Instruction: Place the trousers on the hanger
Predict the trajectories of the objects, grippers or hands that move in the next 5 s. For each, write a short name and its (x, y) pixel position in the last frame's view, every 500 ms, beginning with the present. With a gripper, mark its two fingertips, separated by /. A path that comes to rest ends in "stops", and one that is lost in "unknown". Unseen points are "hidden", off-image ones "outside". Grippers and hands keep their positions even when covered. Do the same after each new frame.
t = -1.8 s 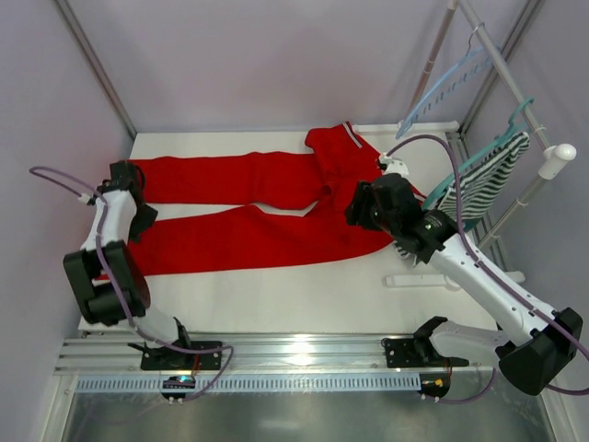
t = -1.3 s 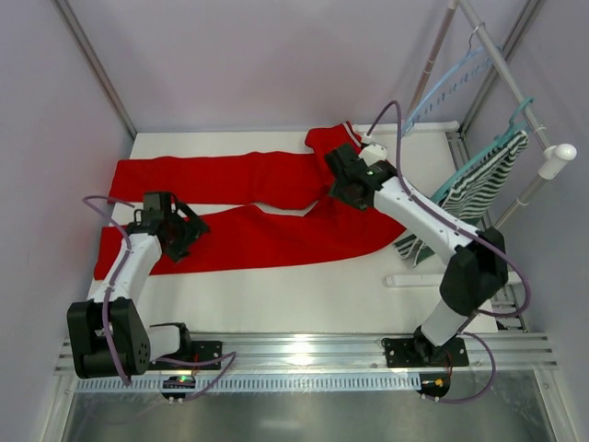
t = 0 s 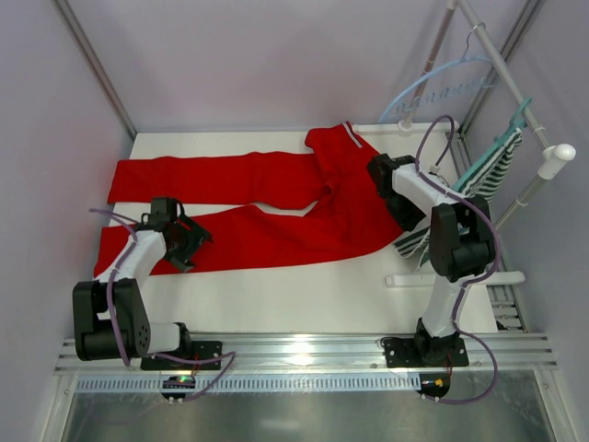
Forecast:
red trousers: (271, 207) (271, 207) (271, 207) (271, 206) (266, 202) (261, 198) (261, 198) (261, 198) (265, 203) (269, 208) (271, 208)
light blue hanger: (442, 85) (447, 81) (453, 77) (457, 74) (456, 77) (454, 79) (451, 82) (451, 88) (449, 84) (454, 79) (457, 78)
teal hanger: (491, 153) (493, 152) (496, 151) (496, 151) (489, 154) (482, 158) (482, 159) (485, 158) (489, 159) (496, 160) (503, 161)
robot's left gripper: (196, 263)/(211, 242) (196, 260)/(211, 238) (197, 260)/(211, 238) (197, 256)/(211, 234) (205, 250)/(220, 229) (225, 248)/(244, 231) (225, 249)/(244, 232) (223, 248)/(242, 231) (193, 236)/(211, 216) (152, 266)/(163, 239) (133, 295)/(137, 266)
robot's right gripper: (403, 216)/(412, 230) (404, 218)/(412, 231) (404, 218)/(410, 229) (403, 221)/(409, 232) (390, 226)/(391, 227) (360, 242)/(362, 245) (379, 237)/(389, 253) (385, 233)/(388, 239) (408, 238)/(408, 238) (409, 237)/(409, 237) (413, 232)/(413, 232)

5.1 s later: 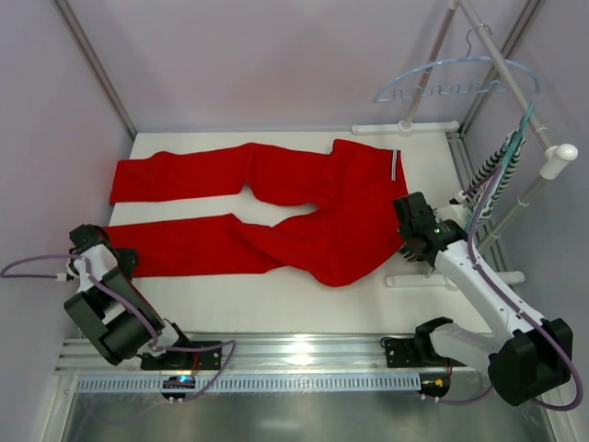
red trousers: (271, 208) (272, 208) (274, 208) (275, 208) (275, 208) (278, 209) (282, 211) (278, 207) (274, 199) (279, 193) (283, 188)
teal hanger: (503, 161) (503, 162) (505, 162) (505, 162) (503, 162) (504, 161) (507, 159) (512, 155) (491, 158) (481, 157) (480, 157)
green and white striped garment: (475, 197) (475, 197) (475, 200) (475, 201) (475, 201) (475, 203) (472, 211) (466, 221) (463, 210) (462, 204) (462, 203)
robot's left gripper: (132, 295)/(136, 267) (123, 285)/(126, 268) (123, 271)/(123, 271) (117, 279)/(119, 263) (117, 274)/(117, 273) (113, 258)/(113, 258) (103, 232)/(103, 232) (79, 195)/(79, 195) (89, 179)/(89, 179) (105, 166)/(105, 166) (114, 163)/(114, 163)
robot's right gripper: (413, 232)/(413, 232) (415, 227)/(415, 227) (418, 217)/(418, 217) (416, 216)/(416, 216) (414, 217)/(414, 217) (418, 209)/(418, 209) (424, 208)/(424, 208) (436, 191)/(436, 191) (434, 171)/(434, 171) (435, 161)/(435, 161) (439, 154)/(439, 154)

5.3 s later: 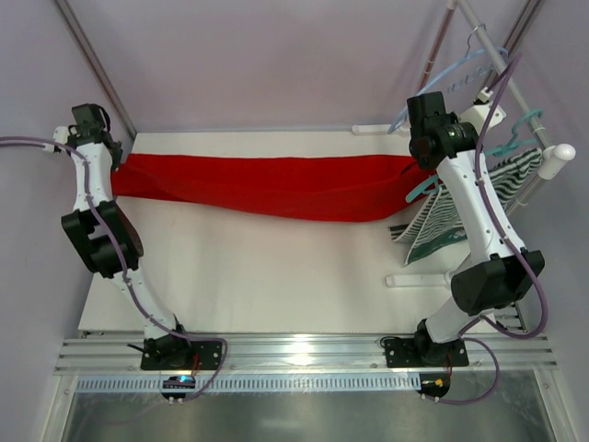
red trousers: (284, 185) (285, 184) (290, 185) (290, 185) (290, 185) (289, 186) (284, 199) (272, 215) (265, 226) (260, 229) (260, 230)
robot's left gripper: (116, 163)/(116, 163) (125, 152)/(125, 152) (154, 159)/(157, 143) (166, 181)/(174, 163) (169, 198)/(178, 181) (171, 199)/(171, 199) (155, 216)/(155, 216) (139, 222)/(139, 222) (132, 237)/(144, 225) (215, 201)/(232, 191) (196, 243)/(212, 230)
robot's right gripper: (453, 151)/(453, 151) (448, 141)/(448, 141) (430, 124)/(444, 137) (368, 125)/(391, 129) (326, 190)/(347, 186) (326, 196)/(347, 193) (330, 199)/(351, 196) (331, 207)/(351, 206) (343, 201)/(362, 205) (308, 189)/(325, 189) (307, 233)/(323, 228)

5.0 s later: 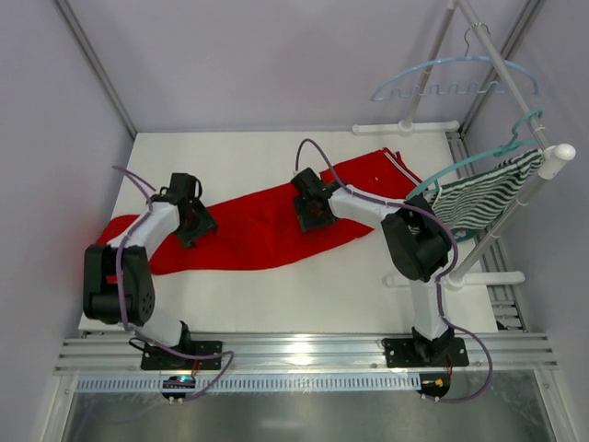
red trousers: (260, 229) (258, 234) (258, 235) (248, 248) (248, 248) (248, 248) (245, 252) (241, 257) stops
robot's left gripper: (197, 244)/(213, 232) (209, 200)/(227, 190) (208, 222)/(223, 214) (194, 240)/(211, 229) (240, 207)/(260, 203) (243, 214)/(258, 211) (228, 223)/(228, 223) (210, 238)/(229, 234) (233, 236)/(252, 232) (224, 225)/(246, 222) (250, 242)/(270, 237)
robot's right gripper: (307, 230)/(323, 225) (316, 225)/(333, 221) (349, 168)/(361, 176) (333, 176)/(345, 181) (309, 197)/(323, 197) (318, 188)/(334, 188) (316, 186)/(331, 188) (306, 183)/(319, 188) (319, 176)/(331, 182) (323, 165)/(336, 170) (332, 157)/(345, 162)

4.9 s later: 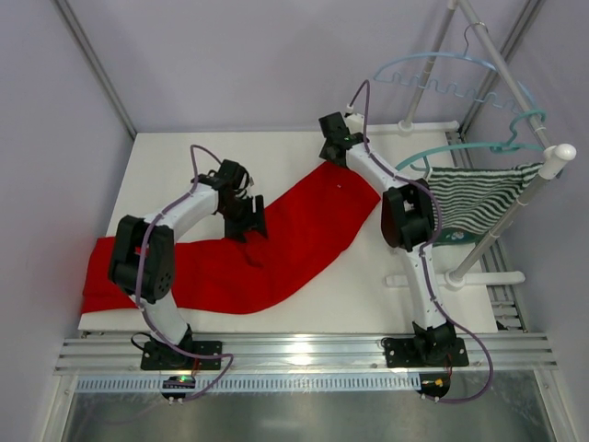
red trousers: (243, 256) (243, 256) (243, 256) (244, 253) (246, 247) stops
robot's left gripper: (247, 241)/(267, 237) (260, 247)/(268, 244) (264, 246)/(264, 246) (261, 241)/(261, 241) (248, 225)/(252, 225) (225, 210)/(239, 207) (236, 224)/(242, 224) (236, 225)/(236, 225) (229, 226)/(240, 225) (227, 218)/(241, 216) (218, 234)/(238, 232)
robot's right gripper: (331, 157)/(344, 163) (337, 160)/(345, 163) (328, 162)/(342, 165) (336, 161)/(336, 161) (353, 150)/(353, 150) (361, 157)/(361, 157) (362, 161)/(362, 161) (373, 158)/(373, 158) (372, 161)/(373, 161) (367, 160)/(379, 163) (342, 175)/(354, 176)

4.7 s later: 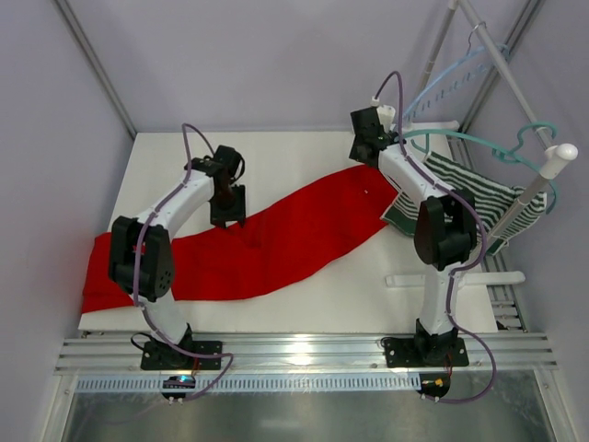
red trousers: (250, 248) (247, 247) (243, 246) (241, 246) (241, 246) (241, 246) (240, 242) (239, 237) stops
green and white striped garment: (467, 202) (470, 207) (474, 213) stops
robot's left gripper: (227, 228)/(241, 227) (219, 236)/(238, 235) (211, 244)/(226, 241) (198, 243)/(213, 237) (205, 221)/(225, 216) (215, 241)/(226, 239) (214, 228)/(215, 228) (206, 215)/(206, 215) (199, 224)/(206, 223) (192, 210)/(211, 209) (210, 224)/(231, 221)
robot's right gripper: (361, 156)/(373, 159) (333, 191)/(345, 191) (339, 199)/(351, 199) (333, 188)/(344, 187) (334, 189)/(345, 188) (336, 203)/(347, 203) (337, 203)/(348, 203) (336, 202)/(348, 203) (337, 203)/(349, 202) (332, 218)/(346, 217) (332, 224)/(345, 223)

